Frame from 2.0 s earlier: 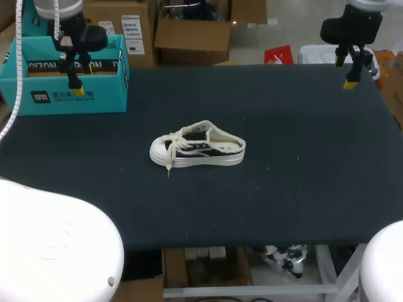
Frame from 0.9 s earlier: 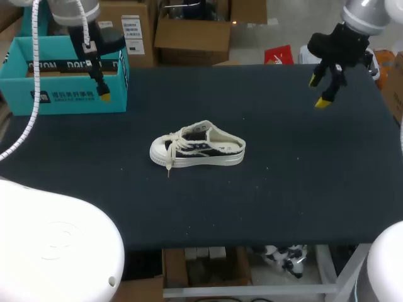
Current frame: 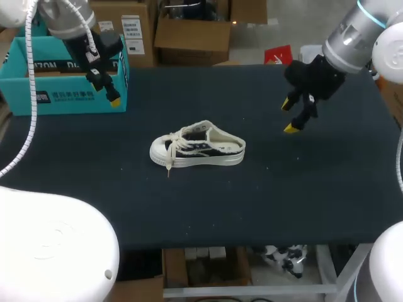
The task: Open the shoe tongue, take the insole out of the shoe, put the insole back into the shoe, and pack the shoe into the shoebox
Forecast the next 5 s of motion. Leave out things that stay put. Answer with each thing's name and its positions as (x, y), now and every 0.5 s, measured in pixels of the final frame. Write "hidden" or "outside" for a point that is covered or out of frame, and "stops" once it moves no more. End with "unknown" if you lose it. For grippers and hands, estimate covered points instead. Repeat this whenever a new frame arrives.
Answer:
robot's left gripper: (107, 93) (142, 105) (166, 111) (184, 117) (191, 120) (196, 121) (200, 125) (200, 128) (199, 129) (197, 124) (172, 126)
robot's right gripper: (289, 116) (273, 120) (252, 138) (246, 145) (234, 148) (231, 150) stops

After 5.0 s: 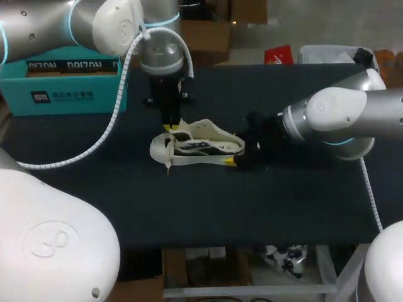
robot's left gripper: (172, 126) (166, 127) (174, 104) (192, 105) (196, 110) (206, 125) (207, 139) (203, 148) (202, 153) (203, 153) (204, 149)

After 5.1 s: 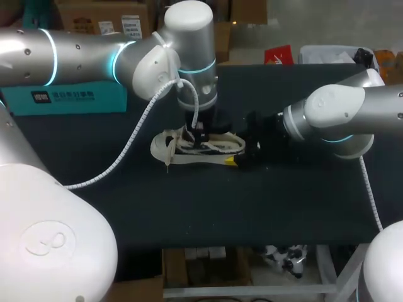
blue and white insole: (200, 147) (201, 146) (201, 145) (201, 144) (202, 139) (205, 134) (207, 132) (207, 132) (208, 131) (212, 128) (223, 124)
robot's left gripper: (205, 148) (206, 144) (208, 137) (211, 134) (215, 128) (212, 125) (216, 126) (214, 121) (220, 119) (224, 118) (233, 115)

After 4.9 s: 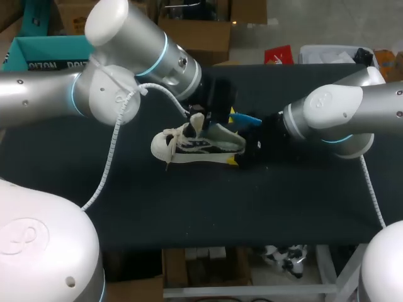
blue and white insole: (221, 125) (233, 120) (230, 109) (219, 100) (176, 102) (136, 105) (111, 113) (106, 118) (103, 122) (107, 117) (126, 99)
robot's left gripper: (231, 116) (241, 110) (242, 95) (224, 84) (181, 81) (134, 93) (110, 101) (105, 105) (102, 110) (107, 106) (123, 84)
robot's right gripper: (233, 149) (244, 148) (253, 131) (255, 116) (242, 106) (225, 102) (215, 110) (211, 117) (209, 123) (210, 123) (214, 121)

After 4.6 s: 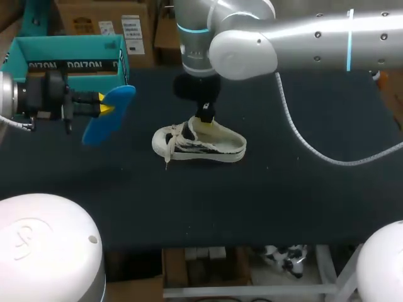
black and white canvas shoe: (199, 142) (199, 146) (199, 149) (205, 149) (211, 150) stops
blue and white insole: (108, 116) (130, 94) (149, 75) (155, 67) (158, 68) (163, 77) (175, 89) (175, 88) (180, 90) (193, 94) (197, 97)
robot's left gripper: (108, 103) (128, 79) (148, 61) (153, 55) (155, 53) (157, 60) (172, 70) (171, 70) (175, 72) (188, 77) (190, 78)
robot's right gripper: (211, 121) (213, 123) (211, 136) (218, 137) (226, 136) (232, 135) (232, 135) (244, 134) (250, 133) (250, 132) (252, 142)

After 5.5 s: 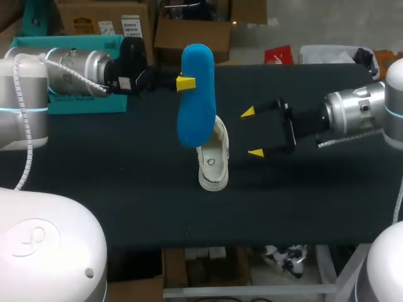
blue and white insole: (197, 97) (199, 98) (201, 99) (209, 108) (221, 114) (225, 119) (226, 126) (230, 132) (230, 132) (230, 138) (224, 146)
robot's left gripper: (189, 79) (190, 78) (190, 79) (198, 97) (214, 102) (217, 109) (213, 114) (186, 104) (185, 97) (185, 87) (191, 89)
robot's right gripper: (250, 135) (250, 134) (249, 135) (244, 135) (238, 139) (237, 141) (237, 140) (241, 147) (240, 147) (242, 150) (231, 156)

